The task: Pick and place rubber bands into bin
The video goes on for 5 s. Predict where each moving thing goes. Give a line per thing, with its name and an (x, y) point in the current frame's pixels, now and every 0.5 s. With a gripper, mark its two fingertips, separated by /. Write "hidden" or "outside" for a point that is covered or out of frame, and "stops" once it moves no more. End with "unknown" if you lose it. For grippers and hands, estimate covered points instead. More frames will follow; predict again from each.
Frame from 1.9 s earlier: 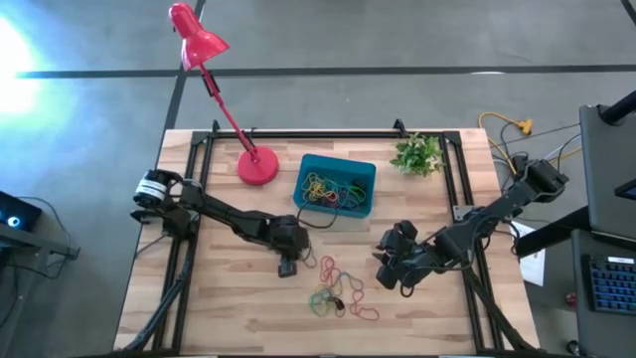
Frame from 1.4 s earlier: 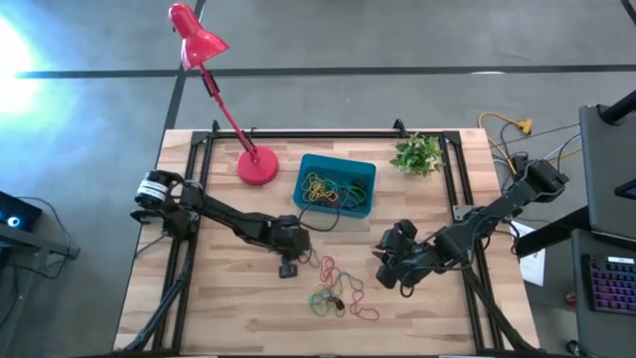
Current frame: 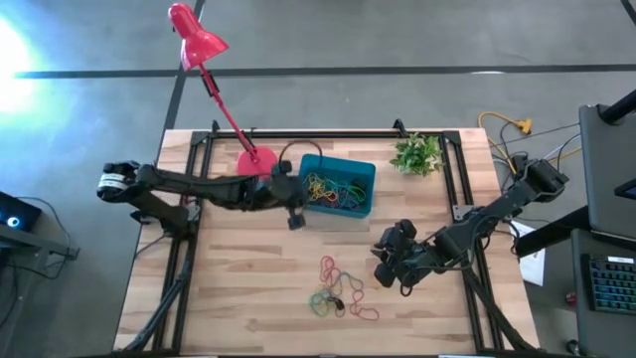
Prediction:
gray rubber band: (309, 189) (316, 191) (321, 193) stops
robot's left gripper: (312, 193)/(312, 193) (314, 183)/(314, 183) (317, 181)/(318, 184) (315, 188)/(316, 196) (302, 206)/(302, 215) (291, 207)/(292, 215) stops
robot's right gripper: (371, 250)/(373, 247) (370, 244)/(372, 241) (369, 244)/(371, 241) (364, 256)/(366, 252) (353, 300)/(352, 295) (336, 314)/(336, 309) (333, 303)/(333, 294) (336, 305)/(336, 294) (336, 305)/(336, 295) (335, 296)/(335, 296) (337, 262)/(337, 262)

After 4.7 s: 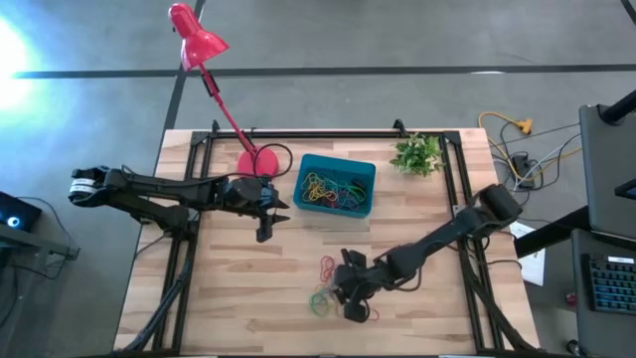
black rubber band: (335, 296) hidden hidden hidden (351, 180) stops
robot's left gripper: (289, 208)/(290, 217) (293, 207)/(294, 216) (296, 209)/(297, 217) (296, 209)/(297, 218) (303, 229)/(301, 238) (318, 248)/(315, 257) (328, 248)/(326, 257) (328, 251)/(326, 259) (326, 253)/(325, 262) (326, 255)/(325, 264) (324, 260)/(324, 261)
robot's right gripper: (336, 293)/(336, 293) (341, 229)/(341, 229) (348, 183)/(348, 183) (347, 182)/(351, 176) (351, 232)/(352, 224) (368, 267)/(369, 261) (386, 281)/(388, 277) stops

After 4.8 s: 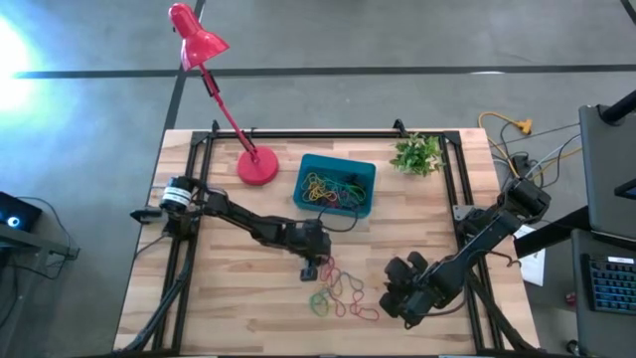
pink rubber band: (327, 270) (327, 271) (337, 257) (338, 232) (338, 207) (337, 191) (334, 188) stops
robot's left gripper: (325, 256)/(324, 263) (326, 259)/(325, 259) (336, 248)/(336, 248) (337, 230)/(337, 230) (339, 210)/(339, 210) (331, 174)/(331, 174) (328, 167)/(328, 167) (328, 167)/(331, 175) (324, 229)/(322, 236) (307, 255)/(305, 262) (296, 252)/(294, 259)
robot's right gripper: (384, 283)/(387, 279) (384, 283)/(387, 279) (384, 282)/(387, 278) (384, 281)/(387, 277) (382, 279)/(385, 275) (381, 278)/(384, 274) (381, 278)/(384, 274) (380, 279)/(383, 275) (370, 281)/(372, 277) (349, 275)/(351, 267) (350, 279)/(351, 269)

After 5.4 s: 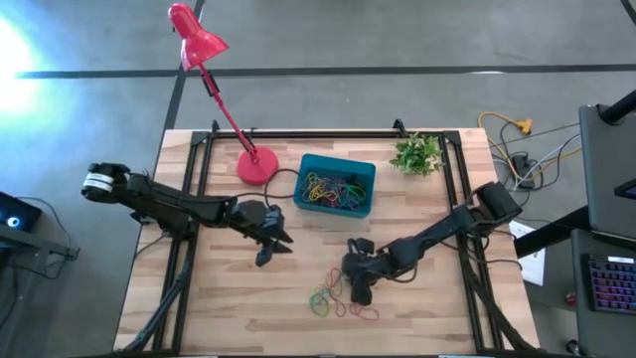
gray rubber band: (347, 281) (346, 279) (344, 276) (344, 249) (343, 208) (339, 192) stops
robot's left gripper: (293, 243)/(292, 251) (291, 242)/(290, 250) (291, 243)/(291, 250) (293, 242)/(292, 249) (296, 241)/(295, 248) (297, 240)/(296, 248) (297, 240)/(296, 248) (297, 240)/(296, 248) (314, 276)/(312, 284) (327, 281)/(327, 290) (324, 281)/(325, 290)
robot's right gripper: (346, 280)/(347, 271) (339, 283)/(339, 280) (344, 272)/(344, 272) (340, 253)/(340, 253) (340, 195)/(340, 195) (341, 183)/(342, 182) (337, 205)/(340, 197) (342, 252)/(343, 244) (361, 285)/(361, 278) (379, 298)/(379, 293) (381, 297)/(381, 293)

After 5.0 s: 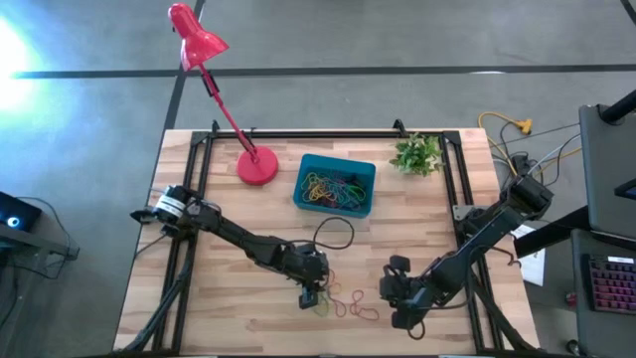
teal rubber band: (320, 299) (320, 299) (324, 296) (330, 291) (341, 258) (347, 212) (341, 193) (335, 191) stops
robot's left gripper: (324, 281)/(325, 290) (326, 281)/(327, 289) (327, 285)/(328, 288) (333, 287)/(333, 287) (349, 258)/(349, 258) (350, 192)/(350, 192) (331, 174)/(331, 174) (326, 175)/(327, 177) (320, 176)/(324, 186) (324, 191)/(326, 203) (322, 234)/(324, 248)
robot's right gripper: (381, 297)/(381, 293) (381, 296)/(381, 292) (381, 296)/(381, 292) (382, 294)/(382, 291) (383, 294)/(383, 290) (381, 292)/(382, 288) (373, 283)/(375, 280) (361, 283)/(363, 280) (361, 285)/(364, 279) (372, 292)/(374, 286) (378, 302)/(378, 295)

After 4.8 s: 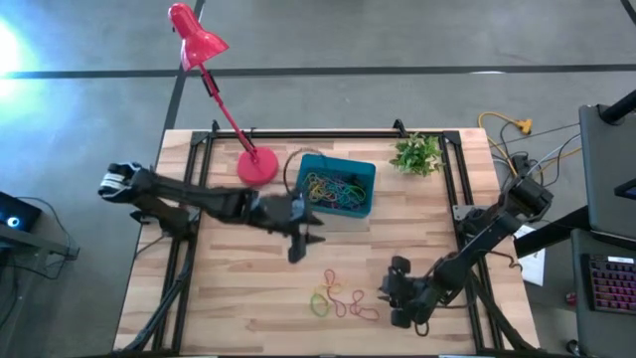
red rubber band: (363, 307) (363, 307) (360, 307) (356, 306) (348, 307) (346, 307) (346, 306) (347, 270) (344, 201) (339, 183) (333, 187)
robot's left gripper: (324, 221)/(325, 234) (318, 242)/(320, 255) (312, 243)/(315, 256) (311, 244)/(314, 258) (309, 251)/(311, 264) (308, 254)/(310, 267) (309, 252)/(311, 266) (312, 249)/(314, 262) (312, 246)/(314, 260) (313, 224)/(315, 238) (308, 214)/(311, 227)
robot's right gripper: (378, 297)/(378, 291) (372, 311)/(372, 304) (360, 313)/(359, 307) (352, 313)/(350, 302) (344, 316)/(342, 305) (345, 308)/(345, 308) (356, 297)/(356, 297) (355, 268)/(355, 268) (351, 196)/(352, 196) (346, 163)/(346, 163) (339, 180)/(339, 180)

